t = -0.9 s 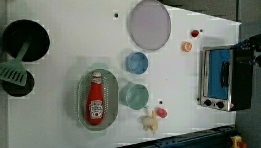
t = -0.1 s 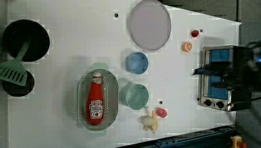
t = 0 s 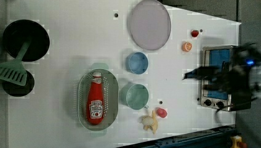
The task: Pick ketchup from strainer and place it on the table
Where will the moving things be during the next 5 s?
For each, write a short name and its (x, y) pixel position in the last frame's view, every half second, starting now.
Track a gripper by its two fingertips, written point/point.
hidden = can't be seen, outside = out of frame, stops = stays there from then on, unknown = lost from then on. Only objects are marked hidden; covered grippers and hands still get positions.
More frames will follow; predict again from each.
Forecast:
red ketchup bottle: (95, 101) (95, 101) (95, 100) (95, 100) (96, 99) (98, 98) (110, 96) (127, 88) (167, 68) (195, 63) (189, 74)
black robot gripper: (183, 79)/(203, 87) (128, 104)/(142, 106) (98, 112)/(111, 113) (94, 108)/(108, 109) (91, 104)/(105, 105) (91, 101)/(105, 102) (103, 100)/(116, 101) (121, 91)/(134, 93) (161, 70)/(174, 74) (190, 64)/(202, 69) (184, 75)/(195, 80)

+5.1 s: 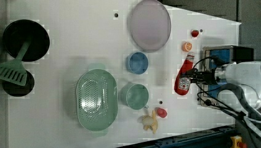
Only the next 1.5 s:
red ketchup bottle: (184, 76) (173, 72) stops
black robot gripper: (180, 76)/(190, 81) (170, 76)/(180, 83) (182, 68)/(196, 76) outside

